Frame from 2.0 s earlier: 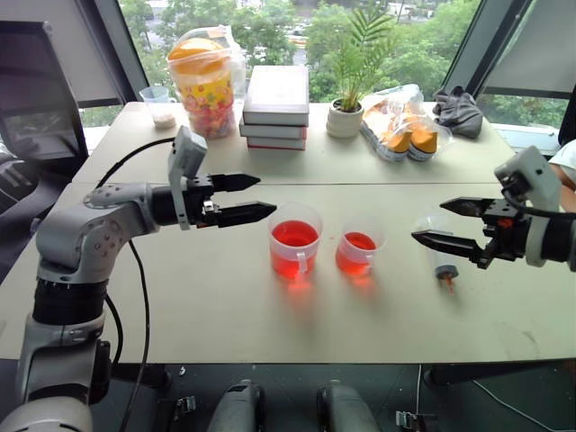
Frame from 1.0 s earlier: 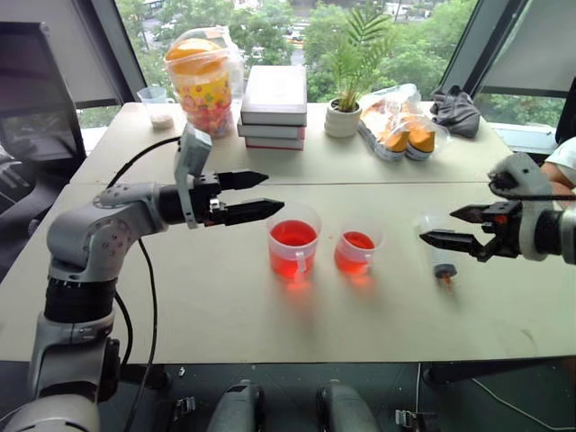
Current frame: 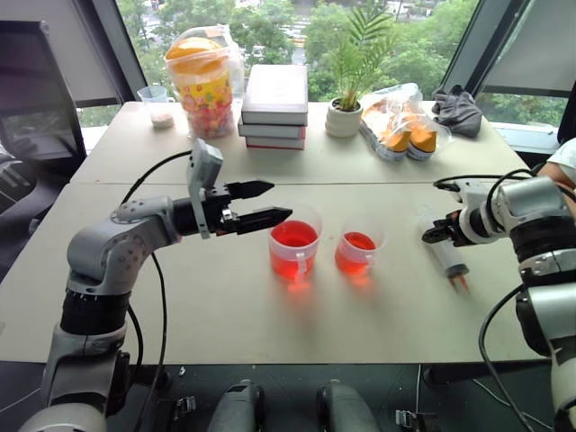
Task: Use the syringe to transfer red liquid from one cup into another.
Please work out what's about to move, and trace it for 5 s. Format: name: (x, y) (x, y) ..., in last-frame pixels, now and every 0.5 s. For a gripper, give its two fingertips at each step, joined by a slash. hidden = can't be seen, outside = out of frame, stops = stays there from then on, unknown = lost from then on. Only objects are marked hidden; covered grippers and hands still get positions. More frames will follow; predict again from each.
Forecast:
large clear plastic syringe: (444, 246) (433, 162) (345, 115) (293, 191) (291, 205) (291, 208) (291, 208) (291, 204) (292, 197) (300, 176) (308, 155)
left gripper: (275, 185)/(292, 212) (274, 175)/(291, 203) (269, 158)/(284, 186) (265, 157)/(279, 185) (284, 153)/(298, 182) (286, 160)/(299, 174) (290, 162)/(297, 168) (287, 154)/(294, 160) (284, 145)/(291, 153) (278, 132)/(290, 150) (272, 119)/(288, 147)
right gripper: (434, 227)/(422, 239) (425, 154)/(413, 158) (355, 106)/(324, 113) (302, 176)/(277, 192) (300, 191)/(275, 207) (300, 193)/(275, 210) (300, 193)/(275, 209) (300, 193)/(277, 209) (302, 188)/(278, 205) (309, 168)/(284, 183) (317, 148)/(290, 162)

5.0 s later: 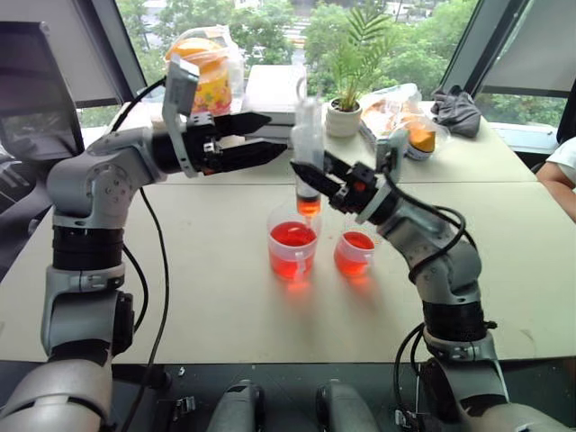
large clear plastic syringe: (308, 155) (372, 155) (360, 168) (358, 169) (361, 175) (367, 179) (365, 184) (363, 188) (377, 182) (442, 159) (435, 244)
left gripper: (272, 119)/(288, 147) (288, 115)/(303, 142) (342, 93)/(356, 123) (365, 105)/(371, 115) (365, 112)/(372, 120) (374, 124)/(380, 131) (350, 131)/(359, 145) (321, 135)/(334, 157) (291, 148)/(306, 176) (286, 161)/(300, 190) (278, 168)/(293, 196)
right gripper: (317, 148)/(290, 162) (382, 151)/(352, 160) (367, 165)/(339, 177) (366, 165)/(337, 175) (369, 170)/(340, 184) (376, 167)/(347, 182) (374, 170)/(344, 184) (373, 173)/(343, 187) (383, 167)/(357, 179) (433, 149)/(422, 153) (427, 224)/(416, 234)

